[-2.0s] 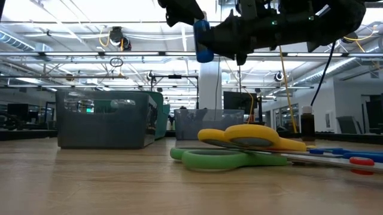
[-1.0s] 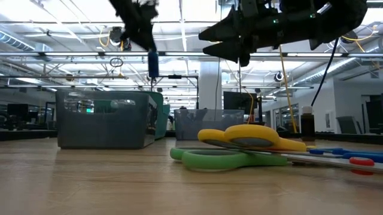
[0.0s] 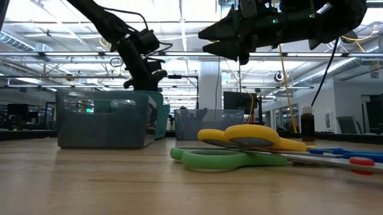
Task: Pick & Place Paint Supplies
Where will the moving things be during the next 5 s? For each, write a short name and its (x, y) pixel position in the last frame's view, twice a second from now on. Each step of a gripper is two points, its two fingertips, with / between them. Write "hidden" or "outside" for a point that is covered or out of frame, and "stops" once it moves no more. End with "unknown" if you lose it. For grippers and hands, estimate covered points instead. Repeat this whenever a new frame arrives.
robot's left gripper: (155, 101)/(159, 100) (156, 108)/(160, 108) (156, 108)/(160, 108) (154, 113)/(159, 113) (153, 109)/(161, 109) (144, 76)/(152, 75) (128, 32)/(129, 25) (105, 40)/(101, 29) stops
robot's right gripper: (197, 32)/(202, 45) (197, 33)/(202, 45) (197, 34)/(202, 46) (197, 34)/(202, 46) (197, 34)/(202, 46) (197, 35)/(202, 46) (212, 33)/(216, 44) (258, 74)/(266, 80) (304, 116)/(318, 115) (310, 126)/(326, 123) (309, 135)/(325, 133)

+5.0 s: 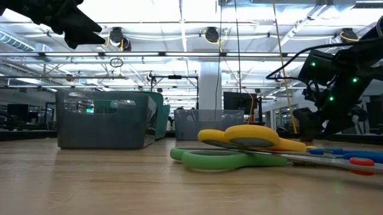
brown paint bottle with white cap: (306, 126) (305, 126) (303, 125) (300, 125) (289, 122) (270, 110) (253, 73) (247, 49) (245, 32) (235, 26) (220, 40)
robot's left gripper: (106, 42)/(102, 31) (106, 42)/(102, 31) (106, 42)/(102, 31) (106, 42)/(102, 31) (106, 42)/(102, 31) (106, 42)/(102, 31) (108, 37)/(105, 26) (109, 36)/(106, 24) stops
robot's right gripper: (309, 135)/(325, 133) (304, 135)/(319, 135) (303, 135)/(317, 134) (304, 133)/(311, 132) (291, 131)/(296, 131) (267, 110)/(270, 115) (249, 73)/(249, 78) (244, 52)/(243, 59) (243, 31)/(240, 39) (232, 27)/(230, 35) (214, 44)/(213, 51)

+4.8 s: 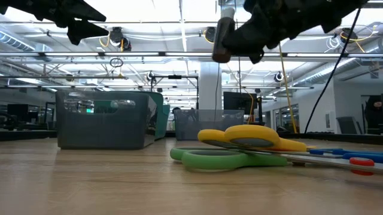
brown paint bottle with white cap: (224, 36) (213, 47) (213, 47) (212, 48) (208, 85) (202, 94) (201, 93) (202, 94) (201, 93) (201, 93) (185, 62)
robot's left gripper: (110, 33)/(107, 21) (110, 33)/(107, 21) (134, 37)/(132, 21) (167, 19)/outside (185, 54)/(181, 42) (188, 72)/(188, 67) (196, 65)/(197, 59) (201, 71)/(199, 64) (202, 76)/(200, 71) (202, 77)/(201, 74) (188, 50)/(188, 47)
robot's right gripper: (221, 38)/(220, 45) (210, 50)/(210, 56) (210, 49)/(209, 55) (209, 53)/(209, 58) (206, 93)/(207, 95) (199, 102)/(199, 104) (199, 102)/(199, 103) (199, 102)/(199, 103) (199, 101)/(199, 103) (199, 102)/(199, 103) (193, 91)/(196, 96)

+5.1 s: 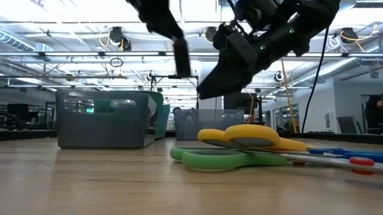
brown paint bottle with white cap: (181, 55) (160, 60) (150, 80) (147, 99) hidden hidden hidden hidden hidden hidden hidden
robot's left gripper: (182, 40)/(182, 37) (154, 36)/(156, 34) (147, 75)/(150, 75) (145, 91)/(148, 91) (149, 98)/(152, 98) (149, 109)/(152, 109) (151, 107)/(154, 107) (150, 103)/(154, 102) (150, 112)/(154, 112) (149, 115)/(154, 115) (148, 116)/(153, 116)
robot's right gripper: (195, 88)/(199, 95) (200, 78)/(203, 86) (200, 77)/(203, 86) (199, 77)/(202, 86) (198, 76)/(201, 85) (197, 74)/(200, 83) stops

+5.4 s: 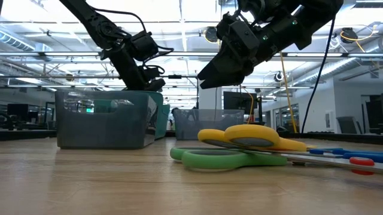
yellow-handled scissors: (263, 140) (263, 140) (263, 140) (263, 140) (263, 140) (263, 140) (263, 140) (263, 140) (258, 141) (255, 141) (258, 124)
blue-handled scissors: (350, 155) (350, 155) (350, 155) (350, 155) (350, 155) (350, 155) (350, 155) (350, 155) (344, 150) (337, 143) (333, 153)
robot's left gripper: (147, 117)/(153, 117) (146, 105)/(155, 104) (142, 79)/(151, 75) (133, 55)/(140, 48) (111, 42)/(111, 28) (101, 35)/(96, 19) (102, 38)/(98, 22) (106, 46)/(103, 31) stops
robot's right gripper: (196, 73)/(200, 82) (196, 73)/(200, 82) (196, 73)/(200, 82) (202, 80)/(204, 88) (207, 71)/(208, 81) (205, 52)/(203, 68) (206, 94)/(197, 102) (217, 121)/(205, 125) (217, 145)/(208, 144) (216, 142)/(211, 142) (214, 141)/(212, 140)

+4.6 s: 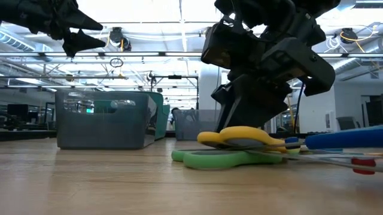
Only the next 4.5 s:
yellow-handled scissors: (254, 141) (259, 119) (241, 91) (208, 58) (201, 39) (210, 29) (213, 32) (210, 36) (201, 34) (187, 32)
blue-handled scissors: (335, 141) (333, 156) (332, 162) stops
robot's left gripper: (106, 44)/(103, 29) (107, 44)/(103, 29) (107, 44)/(103, 29) (107, 44)/(103, 28) (114, 48)/(112, 32) (139, 29)/(133, 7) (163, 20)/outside (190, 13)/outside (190, 24)/(195, 11) (173, 9)/(173, 6)
robot's right gripper: (216, 143)/(211, 142) (214, 135)/(212, 135) (199, 73)/(198, 73) (179, 30)/(179, 30) (176, 5)/(177, 5) outside (204, 6)/(205, 6) (200, 12)/(201, 12) (194, 5)/(195, 4) outside

